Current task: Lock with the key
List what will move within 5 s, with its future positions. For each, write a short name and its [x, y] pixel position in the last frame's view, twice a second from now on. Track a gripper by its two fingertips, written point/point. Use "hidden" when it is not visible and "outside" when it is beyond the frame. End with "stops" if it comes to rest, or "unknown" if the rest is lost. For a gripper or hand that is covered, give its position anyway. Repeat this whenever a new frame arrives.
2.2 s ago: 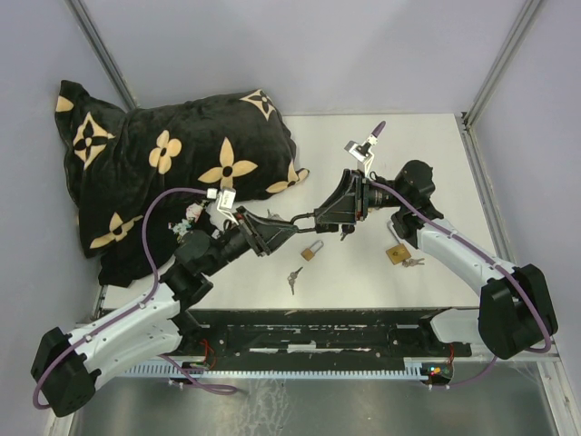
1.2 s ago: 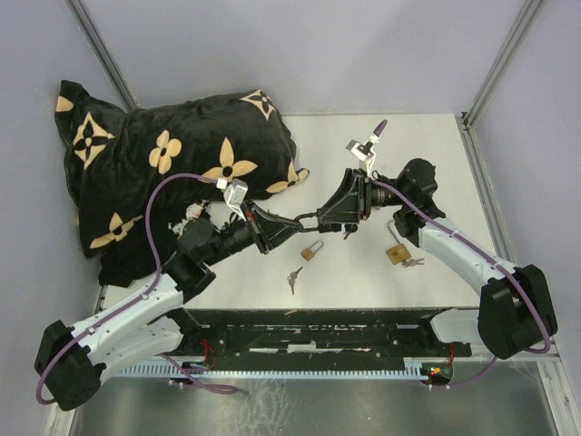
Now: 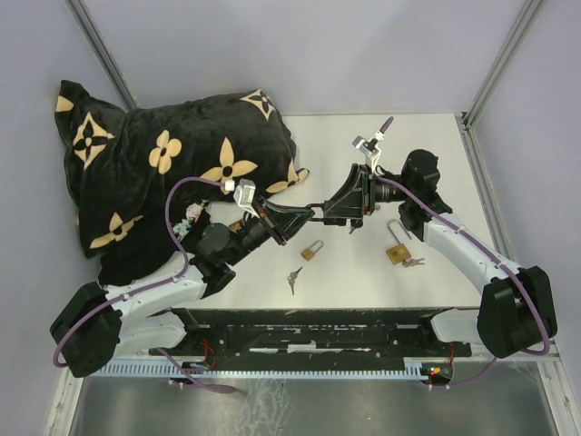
black padlock: [330, 214] [337, 222] [343, 225] [345, 225] [347, 221] [349, 215] [348, 220] [333, 228] [328, 220] stops
black-headed keys: [356, 223] [363, 230] [368, 229] [369, 229] [371, 226] [373, 223] [372, 225] [358, 233] [354, 224] stops
robot's left gripper: [316, 213]/[316, 213] [326, 223]/[326, 223] [332, 228]/[332, 229] [335, 228]/[335, 228] [339, 222]/[340, 223] [344, 211]/[344, 211] [342, 216]/[343, 216] [318, 240]/[323, 244] [305, 236]/[313, 243] [315, 226]/[319, 230] [315, 223]/[317, 225]
robot's right gripper: [321, 214]/[320, 209] [330, 222]/[326, 217] [335, 225]/[331, 220] [336, 224]/[333, 219] [337, 220]/[334, 216] [339, 212]/[337, 209] [340, 216]/[338, 213] [326, 216]/[325, 212] [323, 211]/[322, 207] [321, 213]/[320, 209] [320, 216]/[319, 212]

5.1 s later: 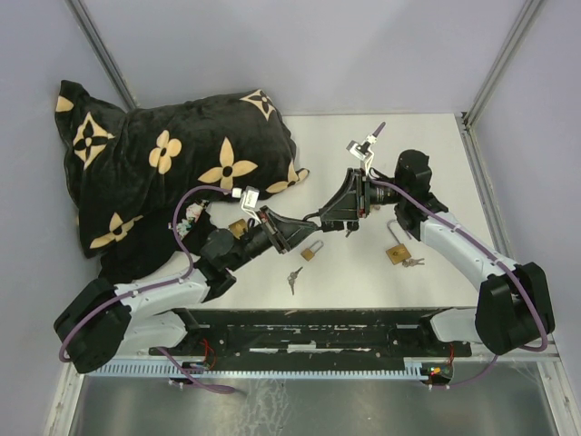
black padlock: [327, 222] [320, 227] [307, 220] [304, 220] [303, 221] [303, 222] [286, 214] [294, 205] [312, 186] [316, 181] [317, 183]
black-headed keys: [351, 226] [343, 231] [330, 224] [326, 224] [328, 225] [330, 226] [334, 221] [346, 205] [342, 178] [339, 173] [338, 178]
robot's left gripper: [315, 224]/[317, 225] [309, 229]/[309, 229] [296, 225]/[296, 225] [293, 224]/[293, 224] [294, 226]/[294, 226] [294, 225]/[294, 225] [268, 216]/[268, 216] [282, 215]/[283, 215] [309, 182]/[309, 182] [313, 181]/[316, 179] [299, 184]/[314, 176]
robot's right gripper: [320, 216]/[319, 212] [322, 219]/[320, 209] [325, 222]/[324, 211] [327, 224]/[326, 214] [324, 214]/[324, 209] [325, 215]/[325, 214] [333, 208]/[333, 208] [350, 191]/[350, 191] [346, 163]/[346, 163] [335, 171]/[337, 172] [334, 170]/[351, 171]

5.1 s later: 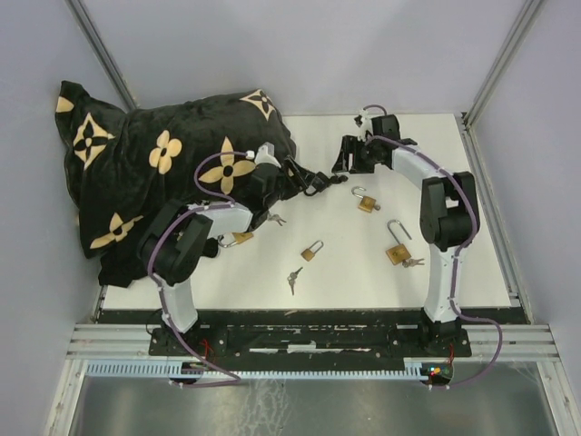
long-shackle brass padlock: [398, 245] [398, 245] [398, 245] [398, 245] [399, 245] [400, 244] [381, 239] [365, 249] [357, 257] [355, 262] [354, 265]
silver keys of the long-shackle padlock: [413, 263] [413, 263] [413, 263] [413, 263] [415, 261] [417, 260] [390, 262] [373, 273] [364, 280] [362, 285] [363, 289]
robot's left gripper: [299, 183]/[314, 175] [272, 189]/[293, 187] [265, 216]/[280, 222] [264, 232]/[277, 235] [266, 232]/[279, 235] [269, 231]/[281, 236] [303, 232]/[310, 242] [332, 226]/[337, 258] [344, 235]/[338, 261] [347, 237]/[342, 258] [348, 240]/[346, 251]
robot's right gripper: [335, 169]/[352, 170] [360, 180]/[378, 169] [388, 223]/[404, 213] [392, 237]/[400, 232] [393, 239]/[399, 235] [397, 237]/[397, 237] [379, 229]/[379, 229] [364, 242]/[364, 242] [356, 255]/[356, 255] [352, 259]/[352, 259] [351, 261]/[351, 261]

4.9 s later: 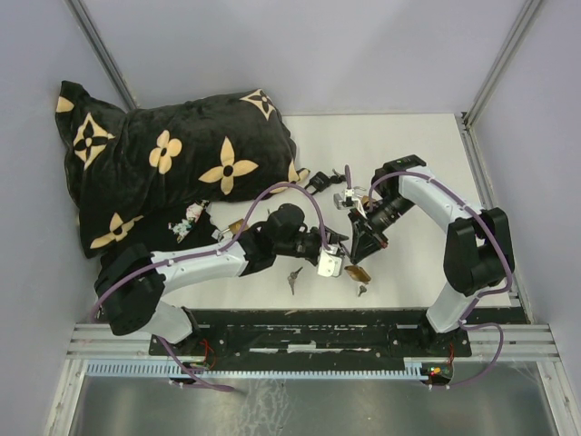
long-shackle brass padlock: [354, 264] [354, 266] [349, 261] [316, 264] [330, 245] [335, 227] [344, 215] [347, 213] [348, 219] [347, 226] [347, 224]
silver keys of the long-shackle padlock: [362, 289] [364, 288] [362, 281] [320, 278] [337, 263] [343, 244] [356, 234] [363, 236] [360, 237] [357, 250] [359, 244]
robot's left gripper: [348, 240]/[345, 253] [345, 248]/[345, 249] [338, 253]/[338, 255] [324, 252]/[324, 254] [333, 231]/[333, 232] [335, 210]/[336, 211] [342, 200]/[343, 201] [340, 188]/[340, 189] [342, 198]/[343, 199] [345, 207]/[346, 208] [347, 206]/[348, 207]
robot's right gripper: [351, 261]/[351, 261] [353, 262]/[353, 262] [354, 262]/[351, 249] [358, 268]/[356, 238] [354, 249]/[347, 219] [357, 239]/[353, 209] [339, 231]/[342, 204] [344, 235]/[340, 206] [350, 244]/[347, 215] [352, 244]/[350, 223] [351, 241]/[350, 228]

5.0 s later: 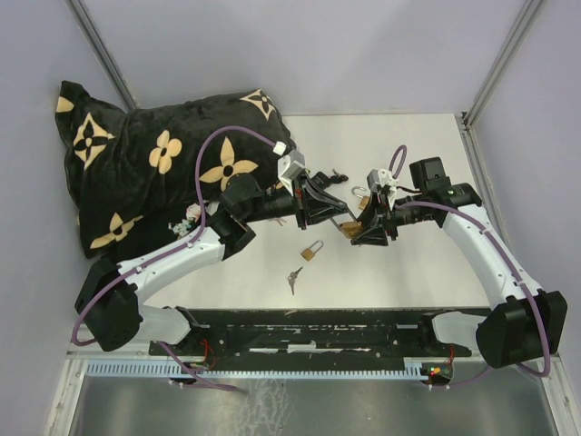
long-shackle brass padlock: [347, 224] [346, 225] [347, 228] [348, 230] [350, 242] [352, 257] [352, 261] stops
silver keys of the long-shackle padlock: [359, 243] [358, 244] [359, 248] [359, 254] [365, 260] [372, 266] [372, 266] [372, 267] [372, 268] hidden hidden
robot's left gripper: [347, 206]/[348, 207] [347, 206]/[347, 207] [347, 211]/[347, 212] [349, 213]/[349, 215] [348, 223]/[349, 224] [341, 251]/[341, 252] [337, 259]/[337, 260] [339, 260]/[339, 261] stops
robot's right gripper: [351, 241]/[350, 228] [351, 240]/[350, 234] [352, 244]/[349, 232] [353, 245]/[350, 235] [356, 246]/[356, 241] [364, 261]/[363, 257] [361, 267]/[360, 263] stops

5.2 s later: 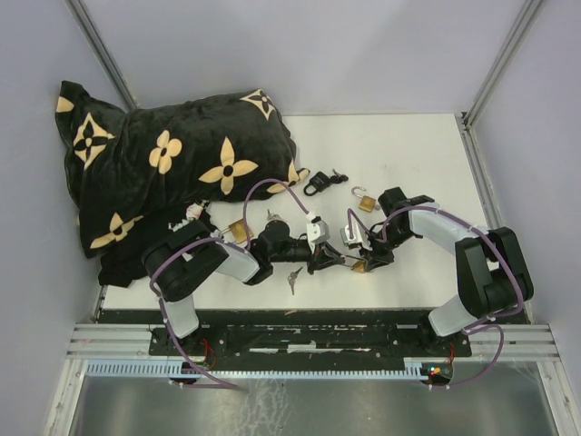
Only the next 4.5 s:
robot's left gripper: [345, 261]/[345, 262] [351, 260]/[351, 261] [351, 262]/[352, 263] [355, 265]/[355, 266] [351, 269]/[351, 270] [334, 267]/[340, 282] [329, 260]/[334, 270] [333, 262]/[335, 267] [333, 262]/[335, 265] [335, 262]/[335, 262]

